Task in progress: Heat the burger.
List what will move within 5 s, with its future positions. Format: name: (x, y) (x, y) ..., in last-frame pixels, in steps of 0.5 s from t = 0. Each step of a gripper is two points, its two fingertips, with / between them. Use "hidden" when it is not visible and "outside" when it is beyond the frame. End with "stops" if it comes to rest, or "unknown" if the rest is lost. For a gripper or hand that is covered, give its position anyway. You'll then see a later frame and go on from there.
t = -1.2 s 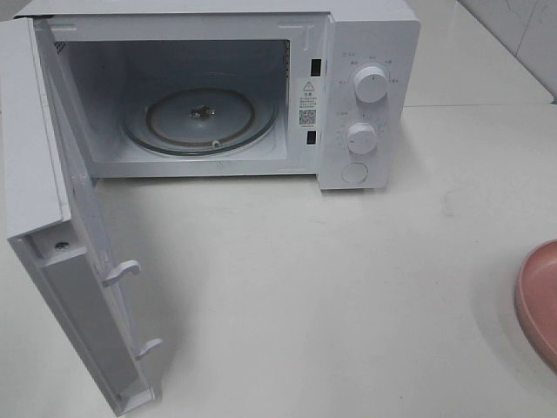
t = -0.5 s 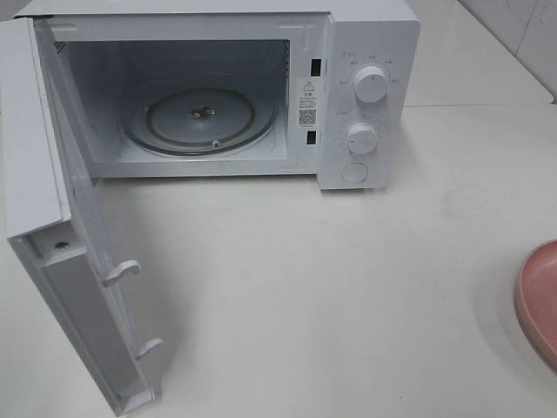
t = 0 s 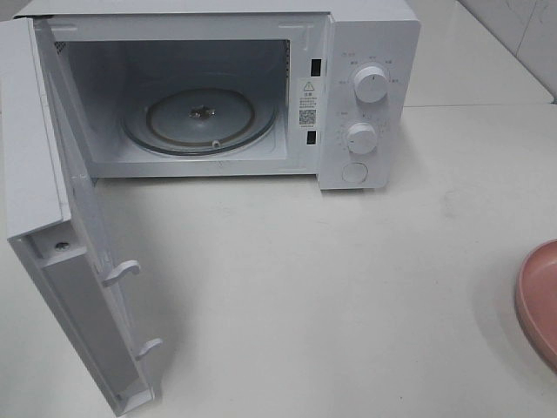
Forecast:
white microwave door: (74, 218) (74, 218) (74, 218) (74, 218) (102, 201) (150, 158) (172, 126) (175, 111) (175, 108) stops
black robot gripper: outside outside outside outside (59, 132)/(63, 144) (89, 128)/(92, 140) (154, 104)/(158, 115) (225, 71)/(229, 82) (256, 66)/(261, 75) (277, 67)/(283, 74) (260, 99)/(268, 106)

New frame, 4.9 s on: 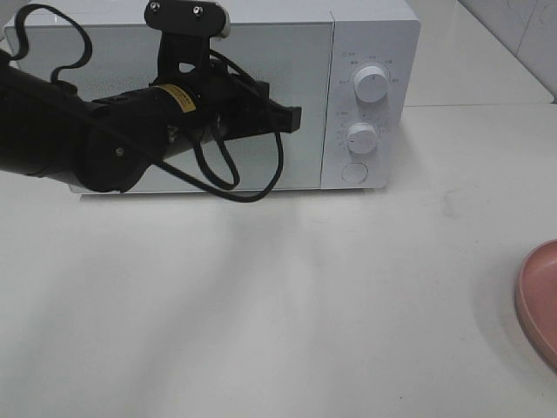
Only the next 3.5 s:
black robot gripper: (262, 85)/(268, 92) (252, 156)/(265, 163) (165, 225)/(179, 234) (2, 149)/(12, 156) outside outside outside outside

